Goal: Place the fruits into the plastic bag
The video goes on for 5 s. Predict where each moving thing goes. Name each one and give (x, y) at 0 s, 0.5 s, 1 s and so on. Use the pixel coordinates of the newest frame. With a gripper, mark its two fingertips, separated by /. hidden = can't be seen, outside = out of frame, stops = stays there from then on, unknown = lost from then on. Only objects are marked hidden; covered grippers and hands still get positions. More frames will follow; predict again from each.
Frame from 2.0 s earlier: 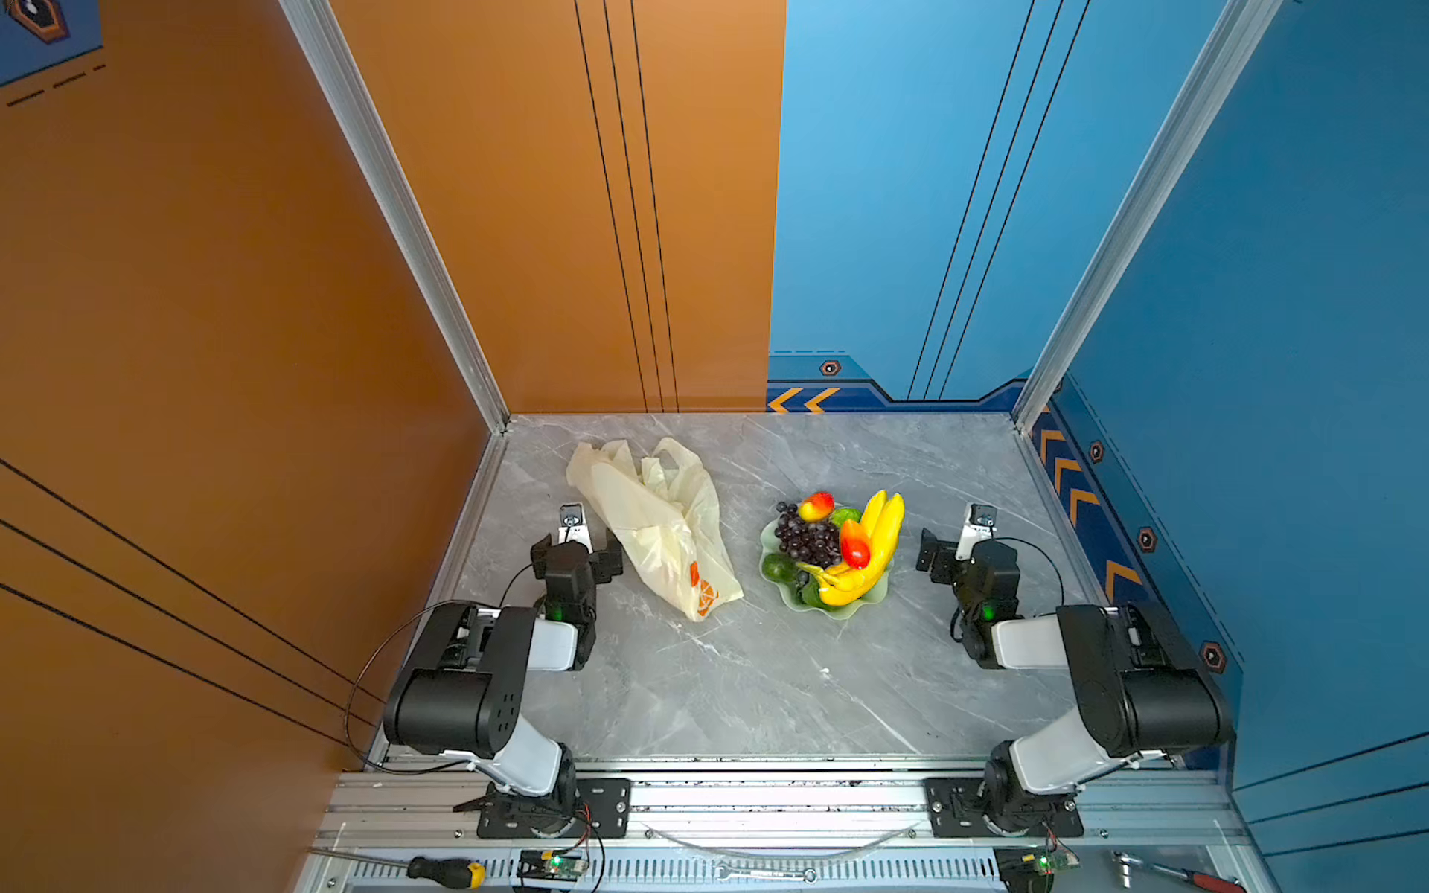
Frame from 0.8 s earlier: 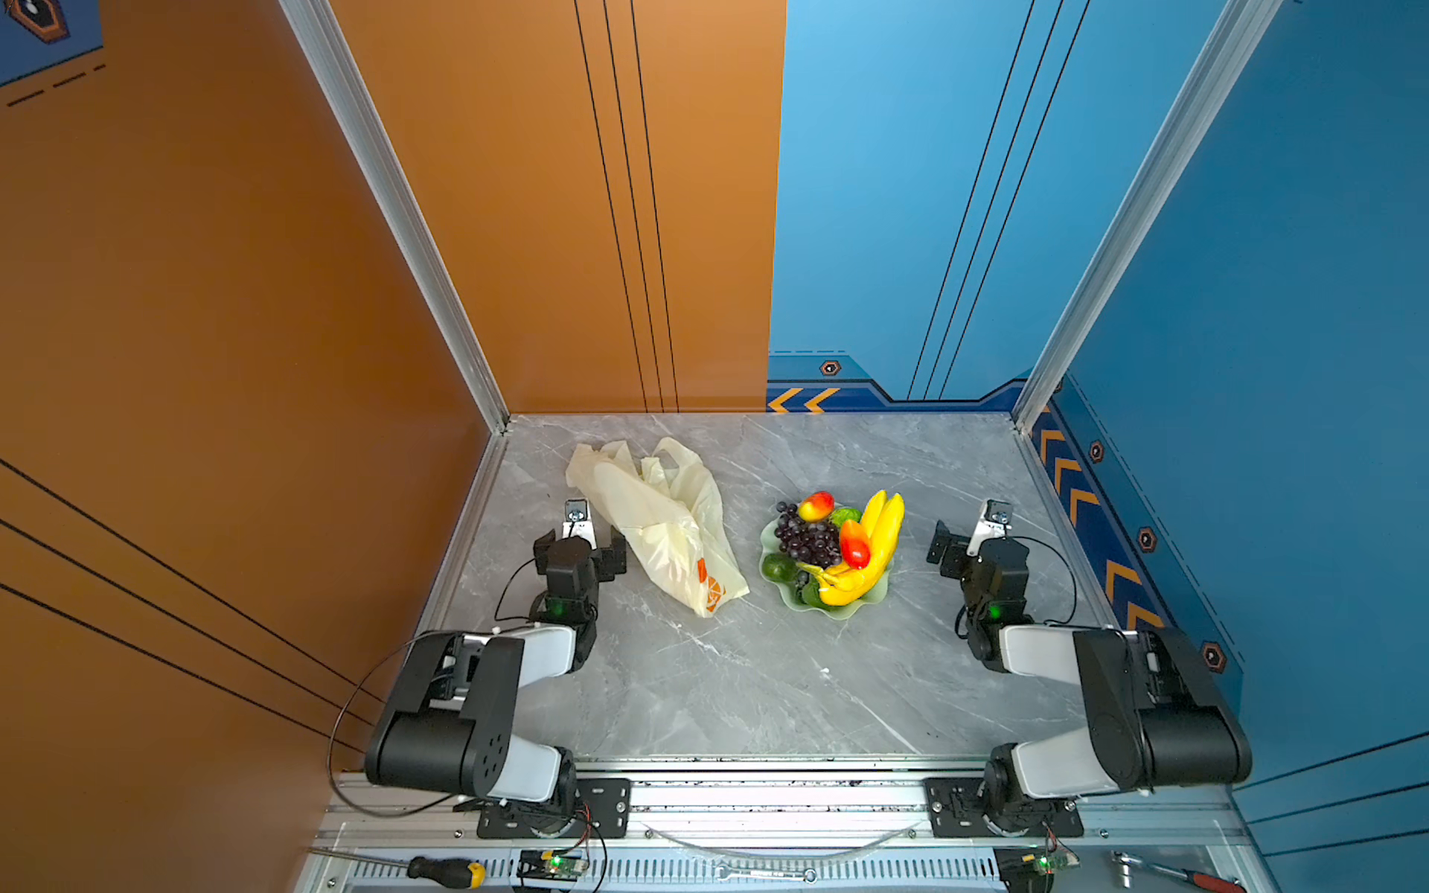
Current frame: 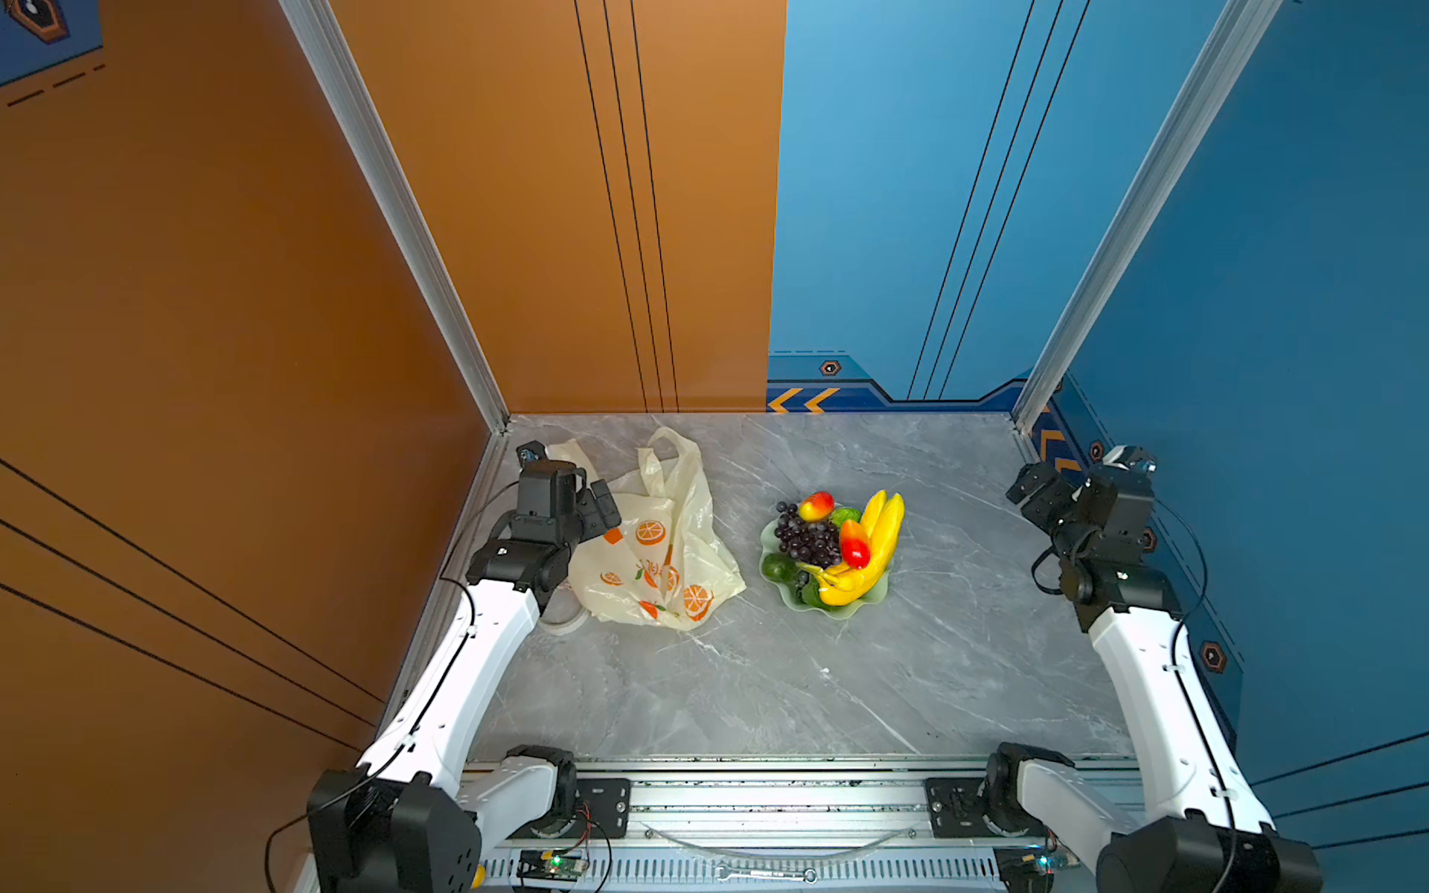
plastic bag with orange print: (652, 540) (652, 540) (652, 540) (652, 540) (652, 540) (643, 533) (632, 500) (621, 461) (683, 424) (709, 412) (703, 414)
left gripper: (529, 446)/(605, 489) (567, 476)/(618, 480) (572, 502)/(605, 500) (579, 528)/(607, 526) (582, 537)/(611, 551) (570, 547)/(601, 570) (543, 522)/(581, 540) (513, 489)/(559, 498) (513, 470)/(561, 476) (539, 461)/(590, 468) (562, 463)/(594, 470)
right gripper: (1018, 473)/(1072, 491) (875, 420)/(898, 406) (717, 464)/(735, 438) (691, 487)/(701, 458) (678, 498)/(689, 471) (682, 491)/(688, 479) (682, 453)/(688, 446) (681, 409)/(688, 404) (736, 358)/(743, 351) (766, 343)/(775, 337) (770, 332)/(779, 326)

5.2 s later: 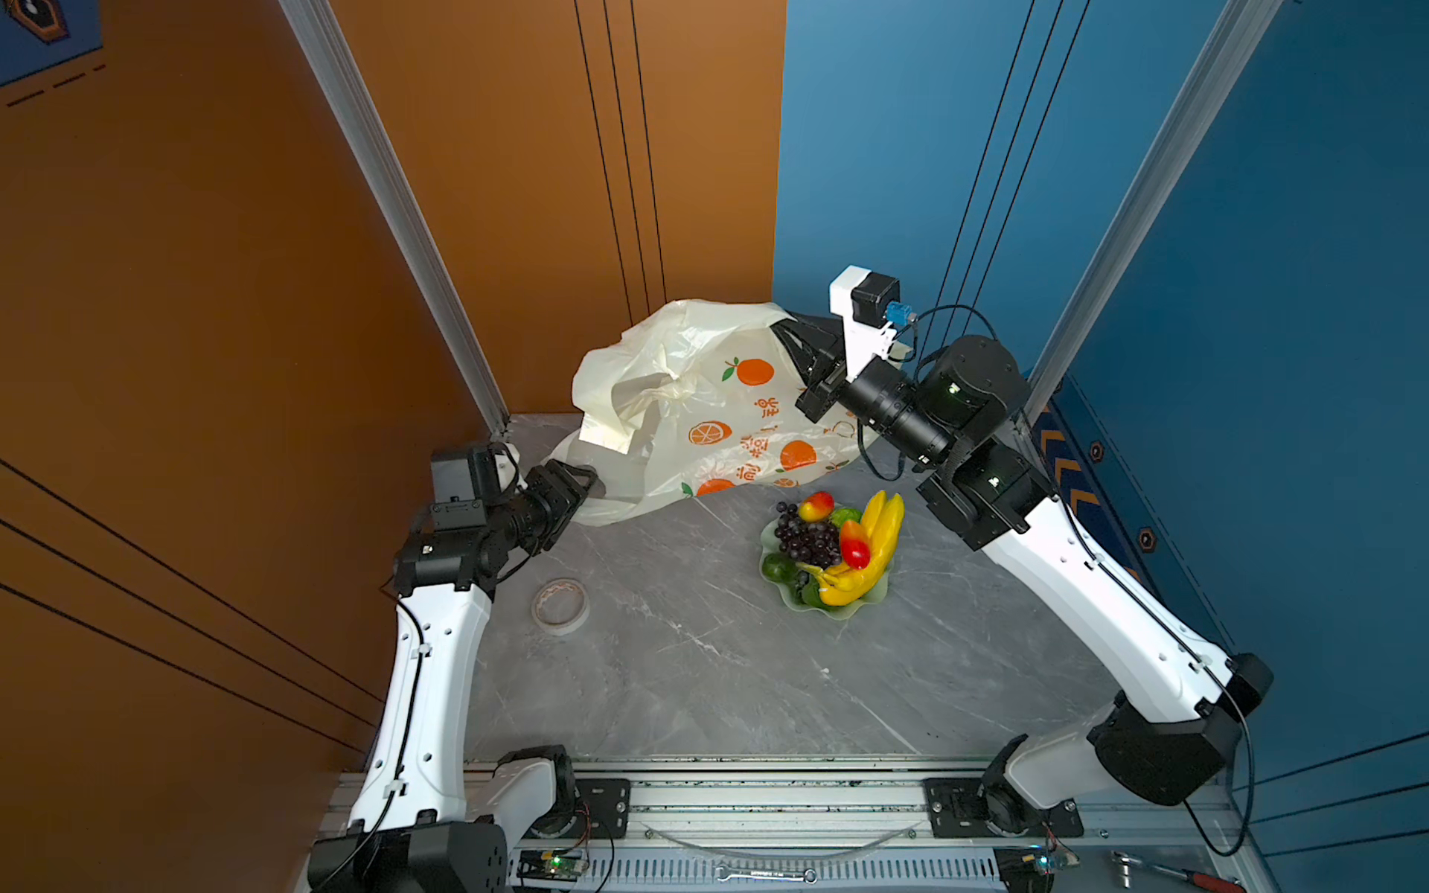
plastic bag with orange print: (699, 415) (685, 417) (669, 503) (664, 527) (667, 541) (665, 539) (666, 500) (732, 507) (760, 520) (758, 523) (727, 504)
left gripper: (572, 464)/(594, 471) (548, 471)/(557, 478) (564, 498)/(573, 505) (604, 509)/(611, 516) (626, 517)/(633, 523) (620, 522)/(626, 530) (591, 523)/(597, 532) (632, 526)/(639, 534) (660, 519)/(667, 527) (663, 514)/(670, 523) (637, 484)/(644, 493)
right gripper: (770, 328)/(779, 321) (768, 344)/(775, 337) (788, 442)/(773, 408) (756, 423)/(766, 397) (698, 463)/(715, 439) (661, 509)/(670, 487) (710, 486)/(715, 477) (765, 541)/(772, 534) (810, 535)/(815, 528) (818, 546)/(822, 538) (797, 502)/(801, 493)

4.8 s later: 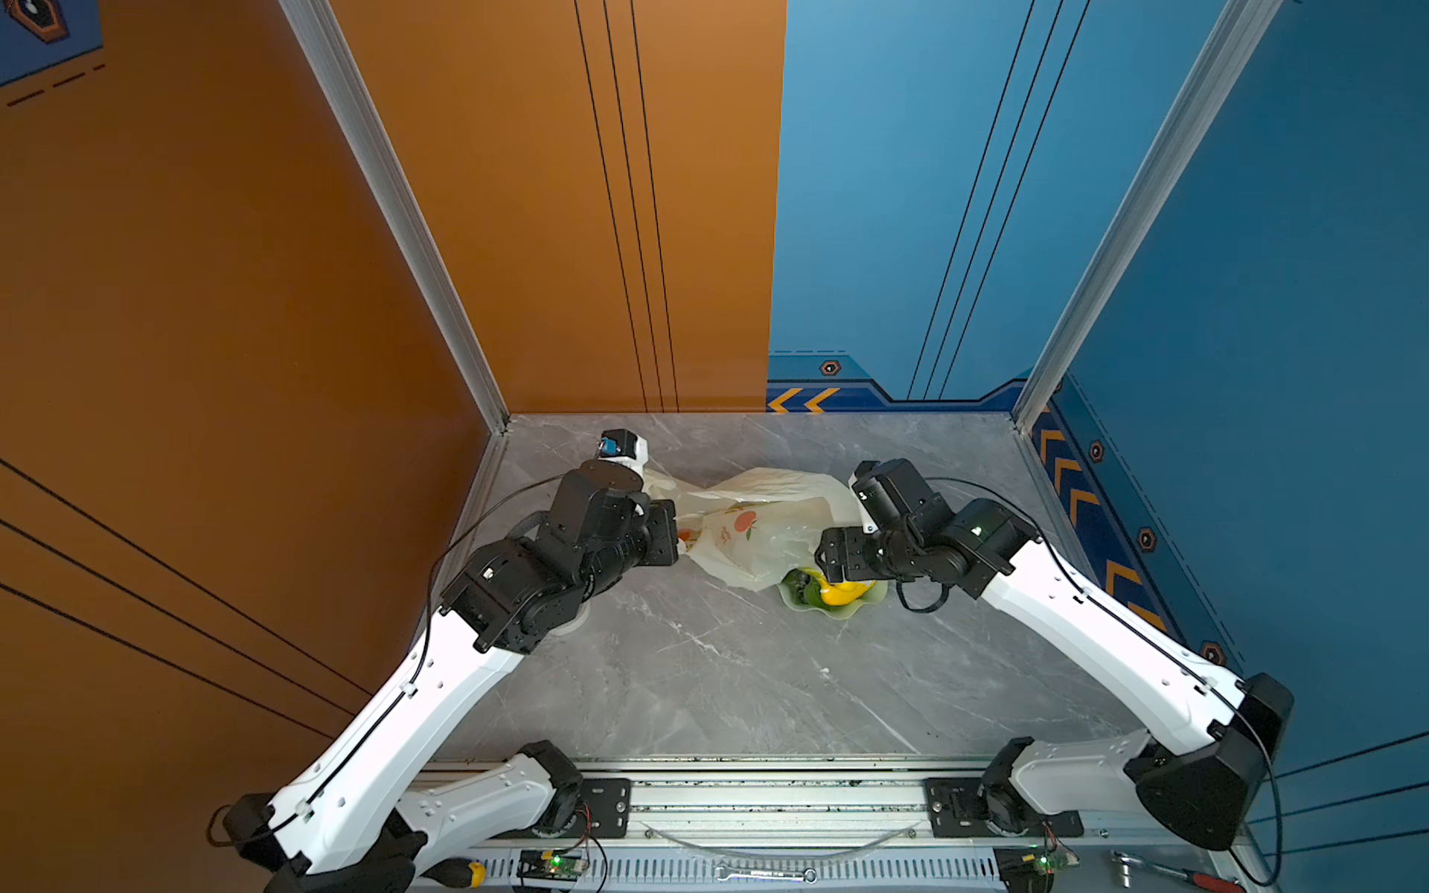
plastic bag with orange print: (755, 525) (697, 481) (656, 408) (664, 484) (676, 414) (648, 266) (635, 388) (674, 489) (629, 496) (654, 523) (652, 548)
left gripper: (663, 513)/(670, 522) (607, 450)/(614, 459) (588, 451)/(597, 457) (605, 510)/(613, 518) (633, 347)/(641, 355) (678, 337)/(689, 343) (579, 479)/(588, 484) (590, 504)/(597, 510) (546, 469)/(555, 476) (557, 477)/(566, 484) (594, 501)/(601, 507)
right gripper: (815, 556)/(819, 547) (776, 440)/(781, 431) (767, 395)/(772, 387) (739, 469)/(743, 460) (705, 368)/(711, 359) (740, 307)/(750, 296) (737, 458)/(744, 451) (724, 444)/(731, 437) (703, 417)/(709, 410) (749, 421)/(756, 415) (738, 451)/(745, 444)

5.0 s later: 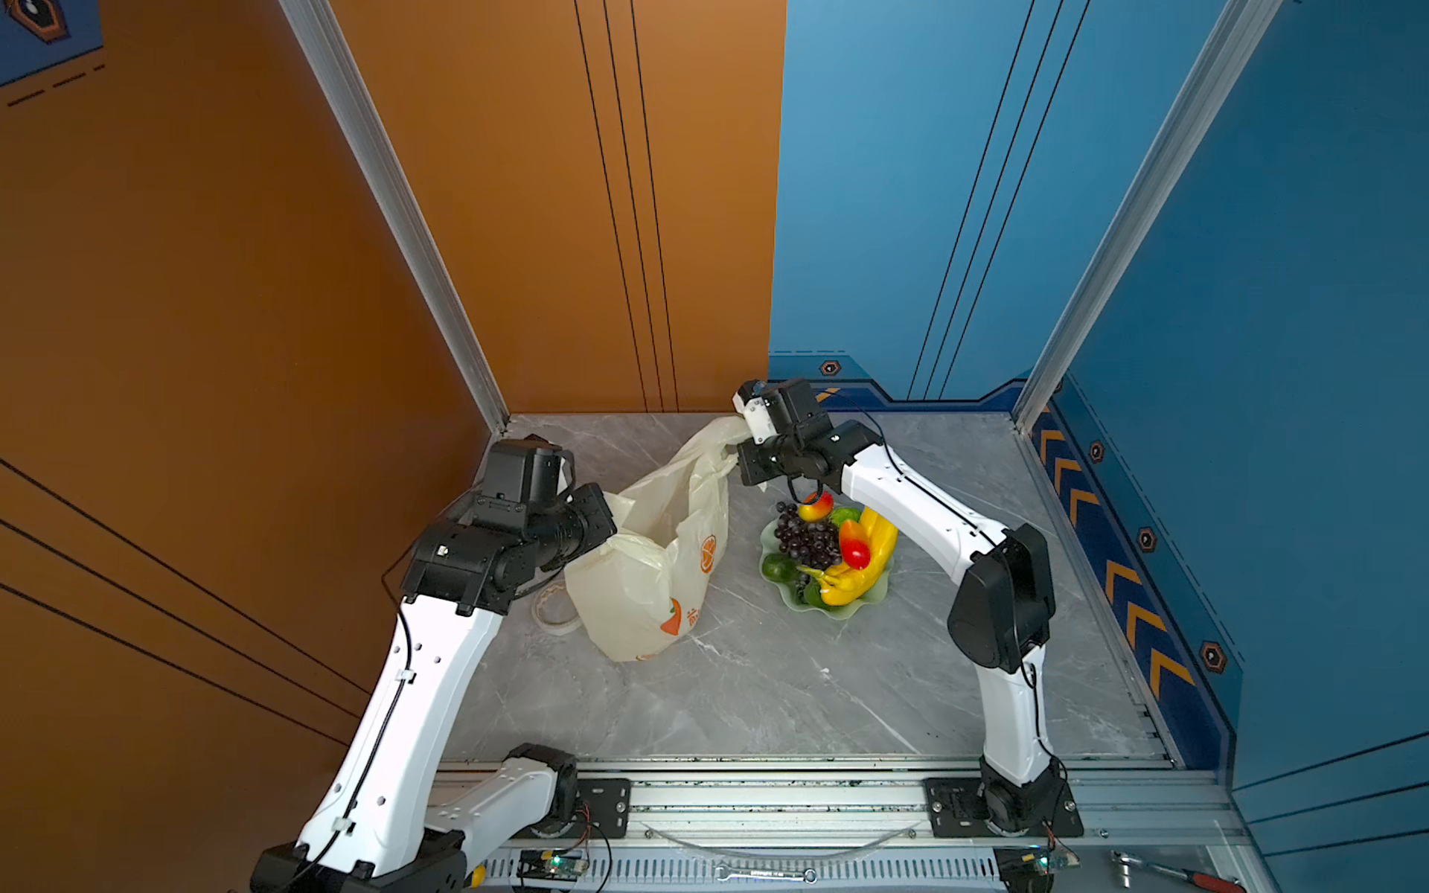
plastic bag with orange print: (652, 549) (657, 484) (653, 472) (668, 531) (672, 505) (685, 509) stops
left gripper: (596, 502)/(603, 509) (574, 421)/(581, 428) (565, 473)/(573, 480) (572, 560)/(580, 567) (603, 540)/(612, 547) (630, 529)/(636, 536) stops
right gripper: (737, 453)/(744, 446) (740, 386)/(747, 380) (752, 425)/(757, 418) (768, 487)/(773, 480) (748, 460)/(761, 442) (842, 446)/(866, 433) (837, 496)/(873, 492) (833, 545)/(880, 551) (833, 543)/(876, 550) stops

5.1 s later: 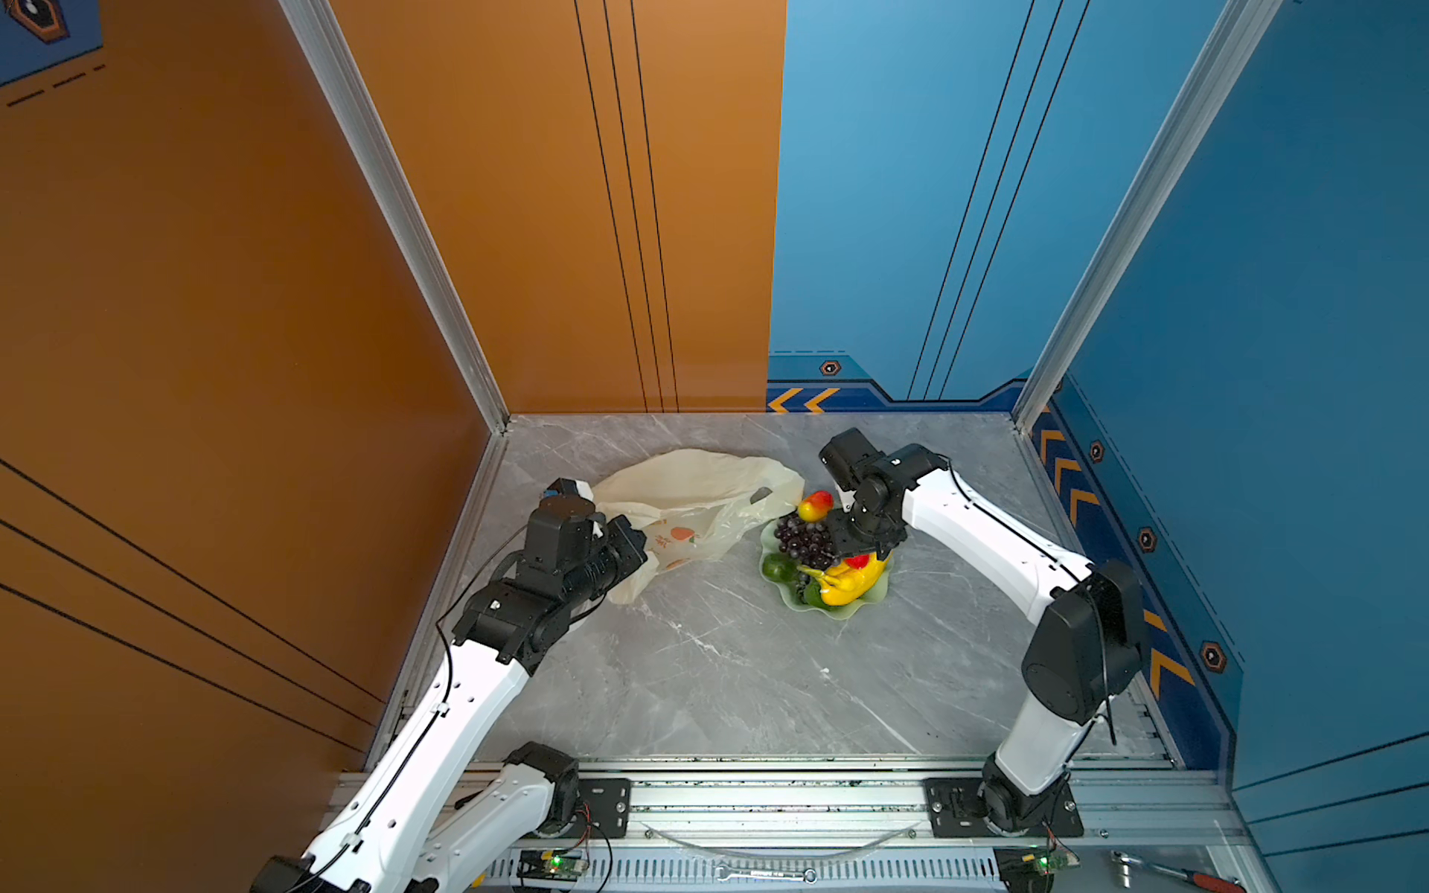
red-orange mango: (855, 547) (820, 528) (750, 539) (708, 548) (692, 545) (685, 536) hidden (668, 529) (669, 529) (665, 532) (663, 542)
left gripper: (636, 531)/(643, 538) (636, 531)/(643, 538) (637, 532)/(644, 539) (641, 534)/(648, 540) (652, 535)/(658, 541) (665, 535)/(672, 542) (673, 532)/(679, 539) (674, 531)/(681, 538) (667, 520)/(671, 527) (651, 512)/(656, 518) (649, 522)/(654, 529)
right gripper: (840, 545)/(871, 540) (805, 528)/(831, 512) (735, 537)/(761, 520) (693, 544)/(719, 529) (677, 541)/(702, 526) (671, 533)/(693, 517) (666, 528)/(685, 510) (667, 525)/(678, 488) (675, 508)/(693, 471) (696, 471)/(721, 443) (729, 478)/(756, 458)

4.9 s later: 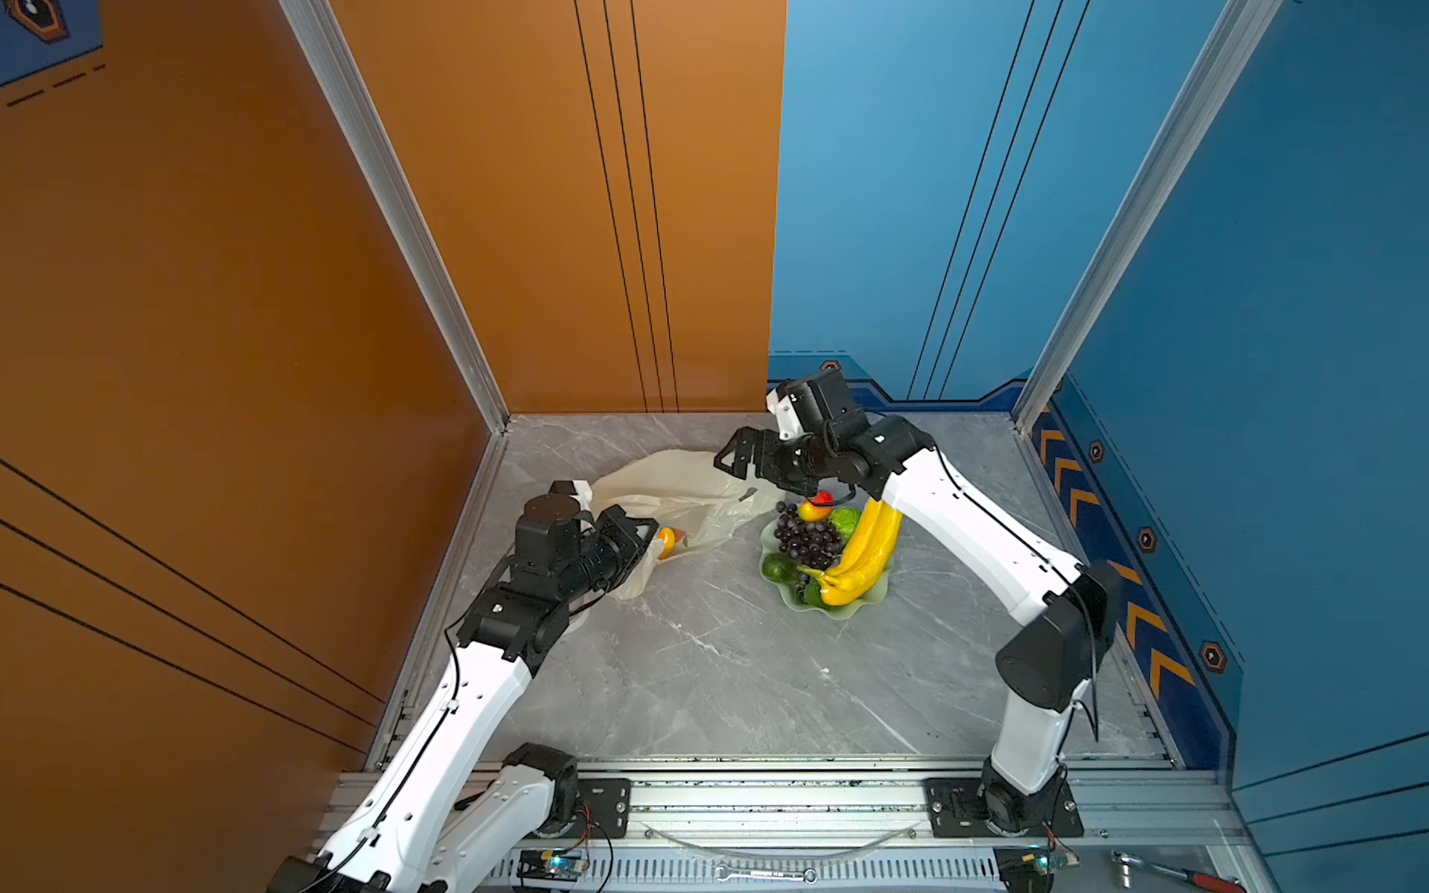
bunch of yellow bananas: (866, 556) (866, 556) (866, 556) (866, 556) (866, 556) (863, 557) (847, 537) (794, 518) (726, 514) (699, 529) (699, 539)
bunch of dark grapes: (806, 536) (806, 536) hidden hidden hidden (808, 538) (823, 549) stops
left gripper: (650, 520)/(654, 527) (647, 529)/(652, 536) (647, 534)/(652, 540) (646, 534)/(650, 540) (645, 534)/(650, 540) (647, 534)/(651, 540) (647, 532)/(652, 539) (650, 525)/(655, 531) (655, 513)/(659, 520) (660, 492)/(664, 499) (663, 483)/(667, 490)
right gripper: (714, 462)/(741, 433) (786, 542)/(813, 556) (790, 589)/(813, 612) (792, 587)/(815, 598) (800, 581)/(813, 588) (809, 554)/(820, 561) (815, 508)/(825, 505) (782, 475)/(793, 465) (720, 469)/(732, 458) (691, 484)/(702, 476) (685, 499)/(701, 488)

